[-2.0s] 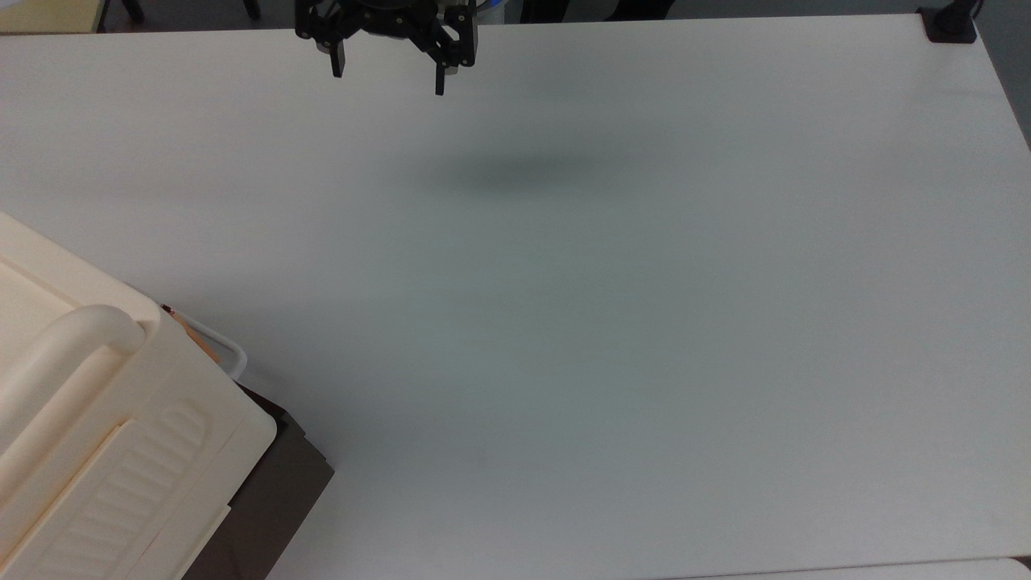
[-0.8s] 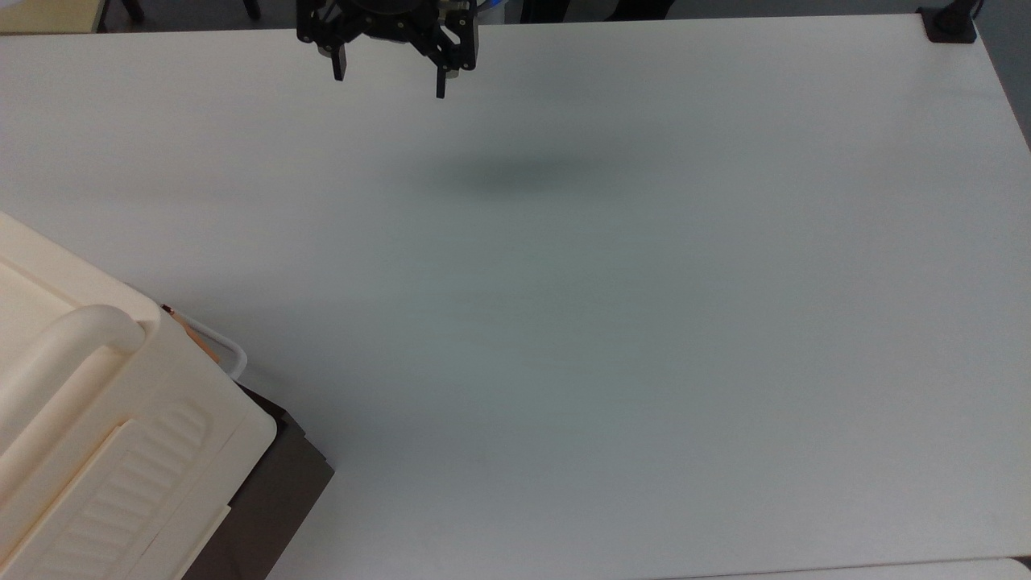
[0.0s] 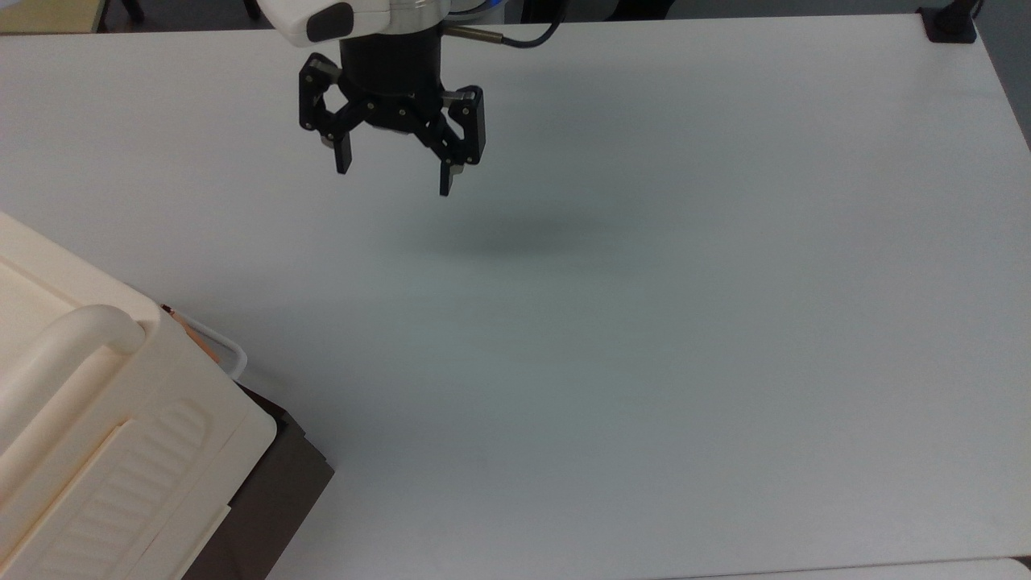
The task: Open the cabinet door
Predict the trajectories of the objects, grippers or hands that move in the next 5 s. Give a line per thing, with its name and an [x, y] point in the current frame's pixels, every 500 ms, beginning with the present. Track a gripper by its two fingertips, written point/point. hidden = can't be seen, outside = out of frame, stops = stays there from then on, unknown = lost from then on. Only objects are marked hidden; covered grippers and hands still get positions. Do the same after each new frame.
gripper: [347, 170]/[441, 191] [257, 221]/[350, 251] [177, 252]/[271, 287] [134, 268]/[237, 307] [140, 293]/[214, 324] [135, 297]/[201, 336] [142, 301]/[208, 339] [148, 309]/[210, 344] [156, 323]/[198, 347] [171, 333]/[185, 341] [184, 319]/[198, 327]

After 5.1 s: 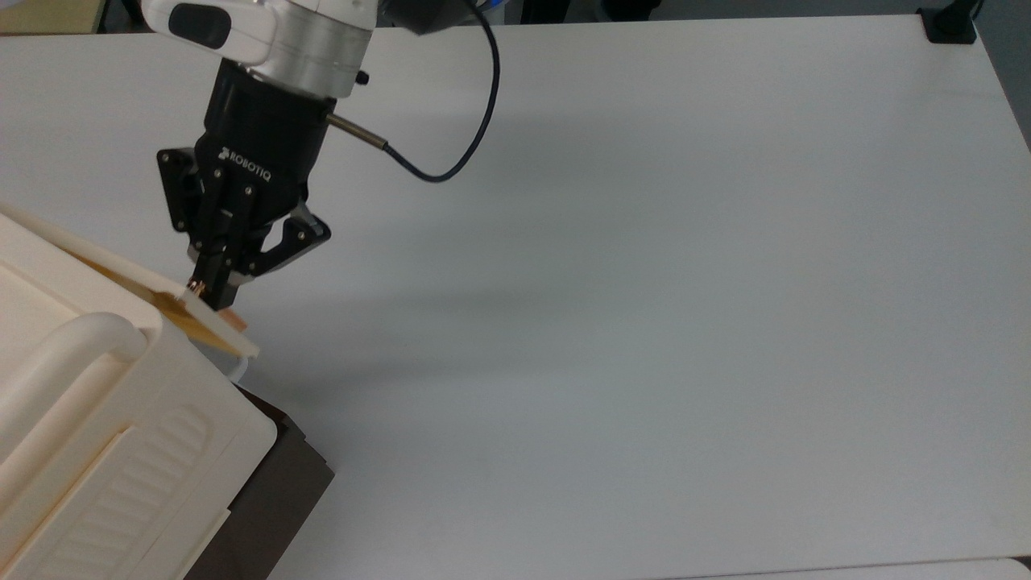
cream plastic cabinet door: [90, 267] [101, 238] [105, 228] [105, 227] [105, 227] [105, 226] [105, 226] [98, 167] [57, 112] [18, 92] [14, 91]
gripper: [201, 298]/[215, 306] [296, 220]/[343, 247] [334, 151]/[428, 189] [294, 151]/[401, 187] [197, 165]/[309, 200] [148, 207]/[253, 245] [118, 210]/[221, 252] [142, 144]/[249, 182] [154, 67]/[264, 89] [240, 98]/[339, 114] [331, 80]/[424, 94]

